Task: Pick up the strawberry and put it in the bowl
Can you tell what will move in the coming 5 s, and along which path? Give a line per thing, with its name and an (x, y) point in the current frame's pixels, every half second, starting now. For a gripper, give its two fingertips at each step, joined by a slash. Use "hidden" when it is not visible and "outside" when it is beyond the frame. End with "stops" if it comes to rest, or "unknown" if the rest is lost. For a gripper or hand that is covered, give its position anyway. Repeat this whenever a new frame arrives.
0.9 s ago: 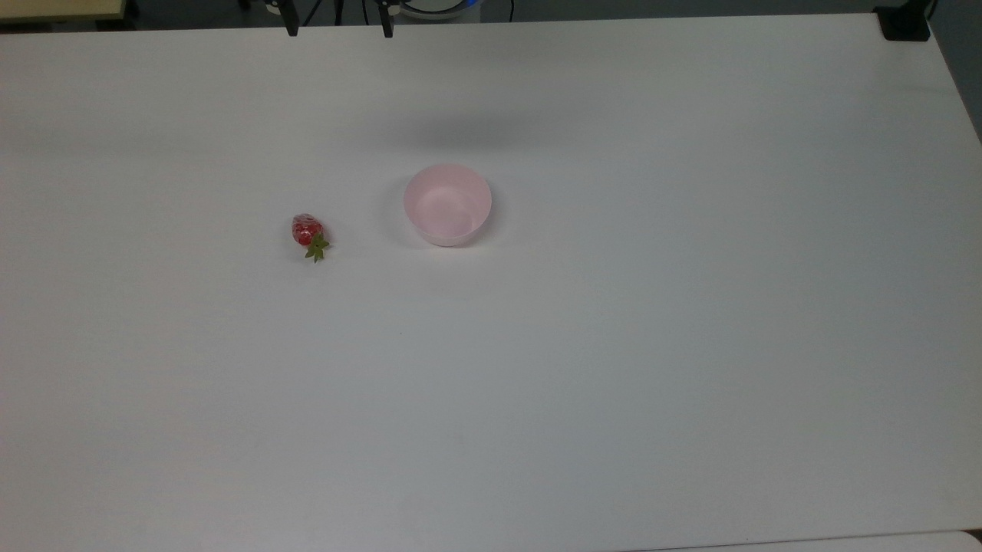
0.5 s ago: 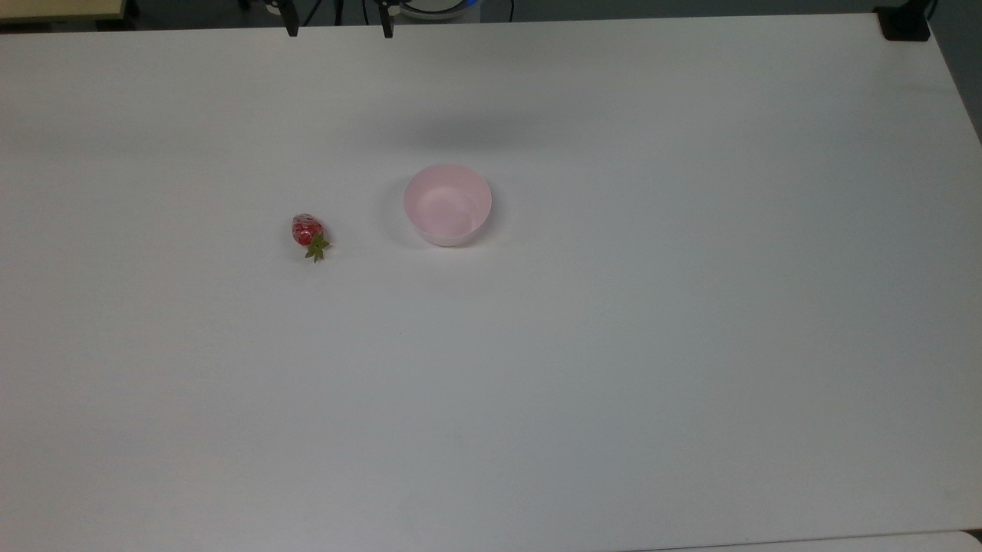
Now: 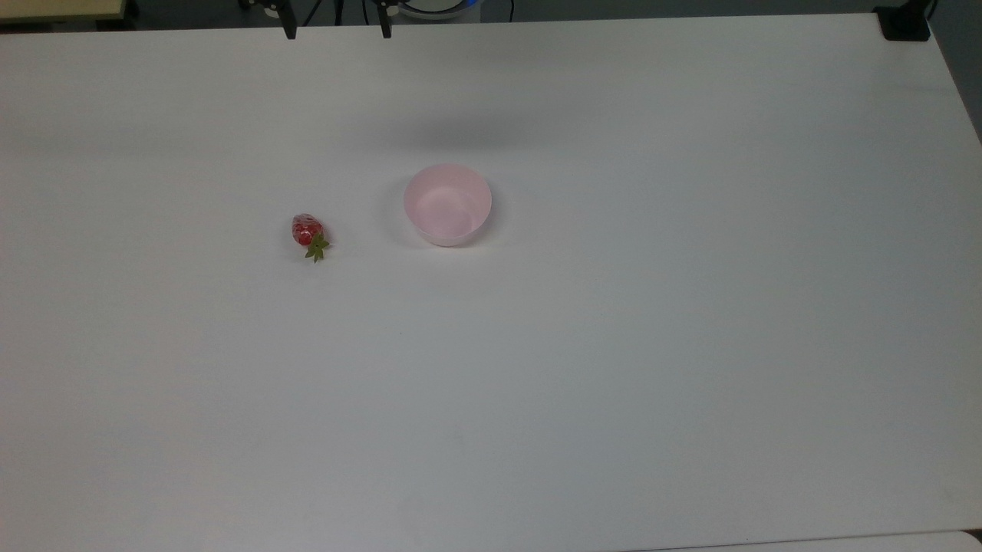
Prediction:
red strawberry: (310, 236) (310, 236) (310, 236) (310, 236) (310, 236) (330, 231) (394, 193) (440, 196) (456, 212) (459, 204) (459, 204)
black two-finger robot gripper: (292, 38)/(387, 37) (250, 104)/(336, 84) (250, 183)/(328, 164) (259, 235)/(329, 216) (286, 244)/(334, 234) (314, 239)/(349, 231) (377, 201)/(411, 193) (423, 202)/(457, 194) (405, 185)/(475, 181) (367, 116)/(453, 122) (330, 19)/(421, 27)

